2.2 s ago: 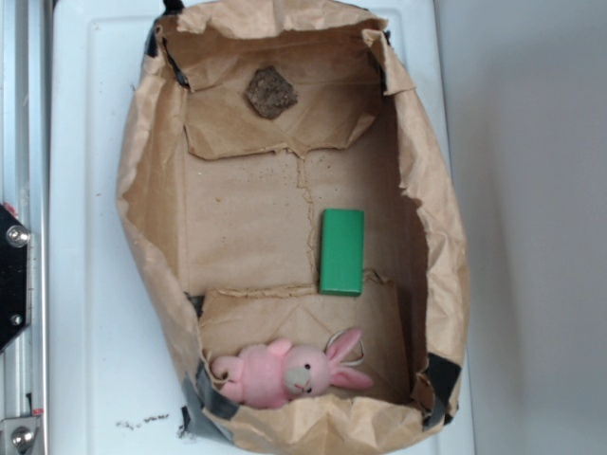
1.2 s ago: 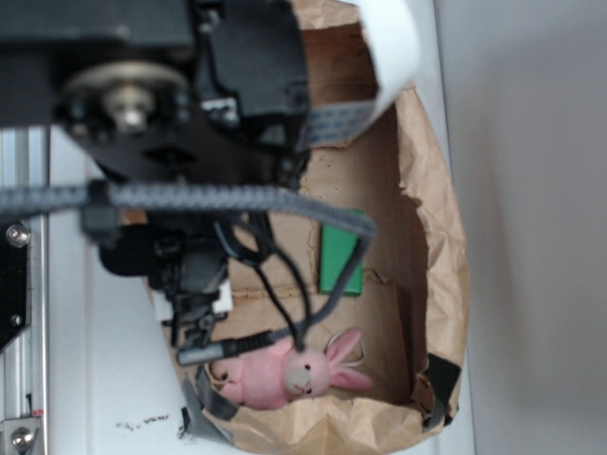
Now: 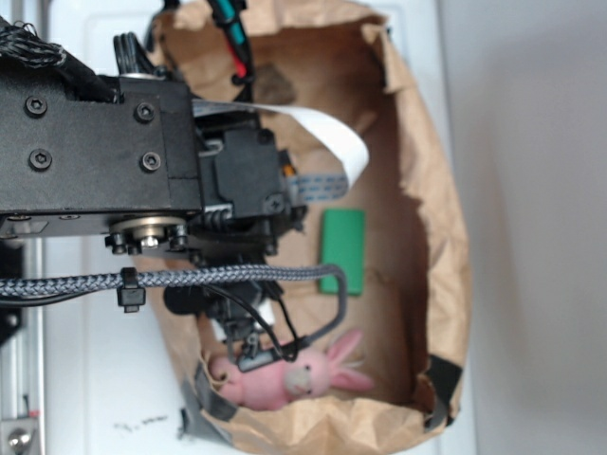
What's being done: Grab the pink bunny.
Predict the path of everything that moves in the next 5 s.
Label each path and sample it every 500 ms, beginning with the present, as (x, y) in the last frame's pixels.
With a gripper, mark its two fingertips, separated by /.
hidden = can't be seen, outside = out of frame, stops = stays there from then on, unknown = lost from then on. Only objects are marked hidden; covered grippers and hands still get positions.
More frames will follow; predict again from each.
robot's right gripper: (251, 208)/(279, 311) (265, 213)/(295, 312) (316, 227)/(345, 316) (302, 278)/(318, 367) (307, 306)/(324, 395) (302, 331)/(321, 419) (303, 338)/(319, 423) (302, 341)/(316, 425) (300, 348)/(311, 404) (299, 334)/(311, 388) (327, 273)/(341, 308)

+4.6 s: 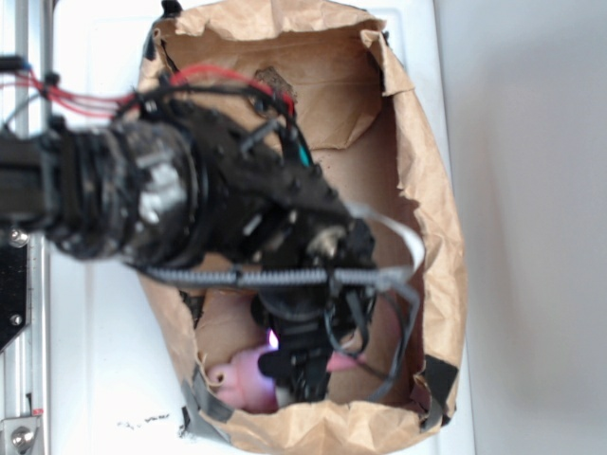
pink plush bunny: (285, 373) (280, 366) (279, 366) (279, 366) (279, 367) (280, 369) (280, 371) (279, 357) (286, 298) (288, 215) (263, 183)
robot's right gripper: (300, 331)/(312, 386) (336, 254)/(350, 284) (339, 229)/(358, 264) (307, 254)/(342, 332) (305, 301)/(337, 385) (292, 356)/(315, 445) (289, 369)/outside (295, 361)/(309, 424) (314, 289)/(338, 341) (333, 182)/(363, 238) (308, 136)/(341, 207)

